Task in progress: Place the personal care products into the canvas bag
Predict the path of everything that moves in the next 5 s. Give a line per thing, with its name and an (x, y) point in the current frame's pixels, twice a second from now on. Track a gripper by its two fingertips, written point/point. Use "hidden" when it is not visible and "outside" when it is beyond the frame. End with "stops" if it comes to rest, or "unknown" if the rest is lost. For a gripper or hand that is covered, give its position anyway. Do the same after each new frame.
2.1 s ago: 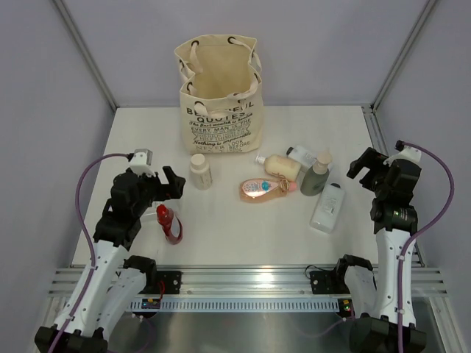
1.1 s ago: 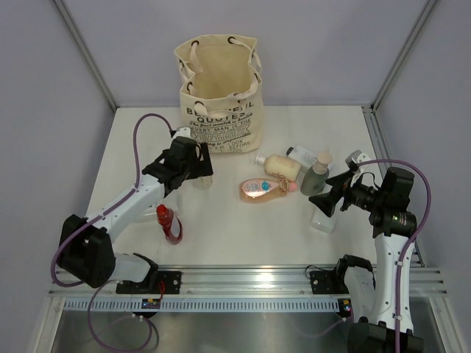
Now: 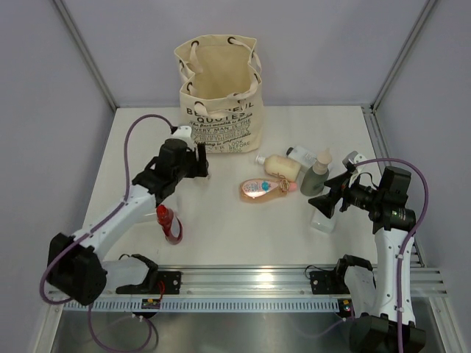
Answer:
small cream bottle: (199, 168) (204, 123) (218, 55) hidden hidden hidden hidden hidden hidden hidden hidden
green pump bottle: (316, 176) (316, 176) (316, 176) (316, 176) (316, 176) (316, 176) (316, 176) (317, 175) (319, 172) (323, 168) (325, 164)
robot's left gripper: (188, 162)/(207, 163) (185, 106)/(205, 107) (201, 48)/(218, 40) (222, 91)/(239, 89) (219, 86)/(241, 84) (197, 59)/(220, 51) (142, 125)/(168, 125) (146, 193)/(169, 188) (146, 207)/(167, 200) (145, 210)/(165, 203) (146, 212)/(166, 205)
robot's right gripper: (309, 199)/(324, 183) (309, 199)/(324, 183) (309, 200)/(324, 183) (309, 201)/(324, 183) (309, 200)/(324, 184) (318, 187)/(337, 174) (312, 179)/(336, 177) (310, 167)/(334, 174) (313, 167)/(332, 174) (310, 168)/(332, 171) (319, 169)/(337, 167)

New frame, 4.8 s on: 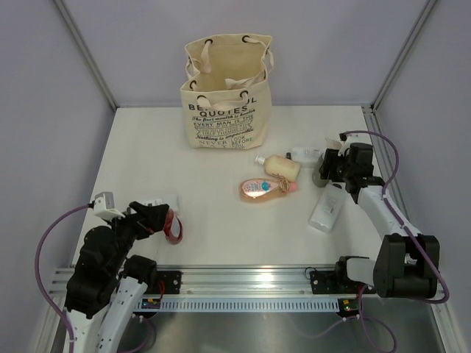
canvas tote bag: (227, 93) (227, 93) (227, 93) (227, 93) (227, 93) (227, 93) (227, 93) (234, 99) (237, 101) (245, 107) (251, 116)
green pump bottle: (326, 165) (325, 162) (324, 161) (324, 163) (317, 133) (245, 60) (224, 71) (238, 84) hidden hidden hidden
robot's right gripper: (320, 170)/(335, 171) (314, 172)/(335, 169) (314, 161)/(333, 156) (317, 161)/(330, 157) (311, 132)/(324, 124) (236, 65)/(247, 45) (217, 75)/(228, 63) (232, 95)/(243, 86) (230, 101)/(247, 89) (230, 84)/(246, 67) (277, 107)/(291, 81)

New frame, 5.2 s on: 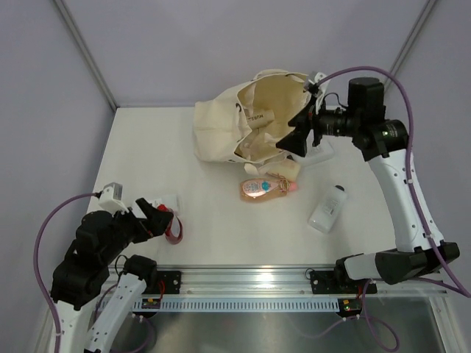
canvas tote bag: (252, 120) (252, 120) (252, 120) (252, 120) (252, 120) (250, 119) (240, 115) (232, 111) (231, 111) (229, 110) (226, 113)
small cream bottle: (258, 119) (258, 119) (258, 119) (258, 119) (258, 119) (256, 120) (251, 121) (247, 123) (245, 122) (245, 121) hidden
red bottle: (170, 225) (170, 225) (176, 219) (202, 194) (227, 169) (253, 142) hidden hidden (222, 112) (227, 115) (229, 114)
robot's left gripper: (149, 220)/(171, 213) (149, 230)/(172, 220) (156, 225)/(180, 215) (163, 212)/(175, 208) (185, 192)/(197, 192) (256, 111)/(270, 116) (243, 96)/(256, 100) (203, 93)/(220, 93) (204, 74)/(227, 68) (172, 99)/(196, 99) (146, 195)/(169, 193)
robot's right gripper: (277, 144)/(288, 123) (280, 183)/(291, 166) (283, 187)/(294, 169) (285, 189)/(295, 171) (289, 189)/(300, 170) (294, 184)/(306, 169) (296, 187)/(308, 172) (295, 187)/(307, 172) (296, 178)/(310, 164) (285, 175)/(295, 158) (275, 166)/(285, 150)

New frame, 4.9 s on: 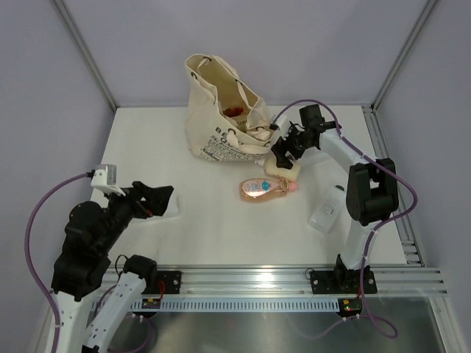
beige pump bottle: (280, 168) (280, 168) (279, 168) (279, 168) (282, 170) (290, 176) (291, 177) (291, 177) (301, 177) (293, 167) (269, 148)
robot's left gripper: (147, 186)/(171, 185) (145, 199)/(168, 197) (146, 206)/(169, 203) (150, 209)/(172, 204) (154, 209)/(174, 205) (154, 216)/(174, 212) (153, 219)/(173, 216) (154, 219)/(173, 216) (158, 222)/(177, 217) (161, 222)/(178, 217) (163, 221)/(180, 214)
robot's right gripper: (277, 166)/(287, 149) (284, 155)/(294, 139) (289, 171)/(299, 161) (280, 172)/(292, 162) (282, 176)/(295, 166) (291, 185)/(306, 176) (296, 198)/(313, 189) (294, 198)/(310, 189) (307, 184)/(323, 175) (309, 166)/(326, 153) (263, 108)/(278, 88)

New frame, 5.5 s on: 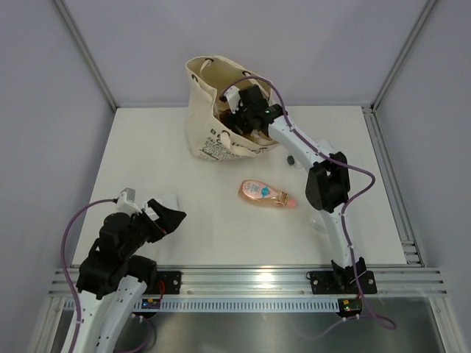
white rectangular bottle: (154, 207) (154, 207) (154, 207) (154, 207) (153, 207) (154, 204) (174, 177) (224, 121) (241, 98) (223, 109) (224, 110)
robot's left gripper: (167, 222)/(184, 213) (161, 224)/(171, 203) (159, 224)/(166, 198) (158, 212)/(164, 188) (155, 219)/(161, 196) (155, 218)/(160, 201) (162, 189)/(174, 174) (225, 132)/(243, 131) (234, 103)/(253, 99) (204, 107)/(224, 95) (205, 82)/(224, 73)
robot's right gripper: (234, 133)/(248, 119) (235, 115)/(251, 94) (291, 153)/(308, 130) (298, 194)/(314, 175) (299, 194)/(313, 176) (300, 196)/(316, 179) (303, 194)/(319, 178) (305, 193)/(322, 177) (306, 193)/(322, 177) (305, 197)/(320, 179) (292, 210)/(301, 188)

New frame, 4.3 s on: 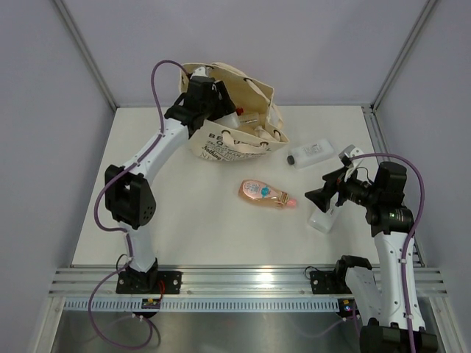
peach bottle with pink cap: (265, 194) (265, 194) (265, 194) (265, 194) (264, 197) (262, 190) (241, 106) (234, 115) (246, 132) (254, 143) (254, 143)
robot's left gripper: (214, 112)/(232, 105) (208, 94)/(228, 84) (161, 112)/(185, 113) (152, 204)/(174, 202) (151, 204)/(173, 202) (151, 205)/(172, 202) (151, 205)/(172, 203) (153, 205)/(174, 204) (155, 205)/(175, 206) stops
robot's right gripper: (306, 193)/(323, 177) (300, 207)/(310, 185) (276, 215)/(284, 191) (275, 209)/(283, 188) (272, 209)/(275, 194) (274, 208)/(276, 190) (247, 123)/(258, 104) (232, 127)/(245, 115) (224, 109)/(241, 87) (313, 206)/(321, 180) (316, 188)/(341, 186)

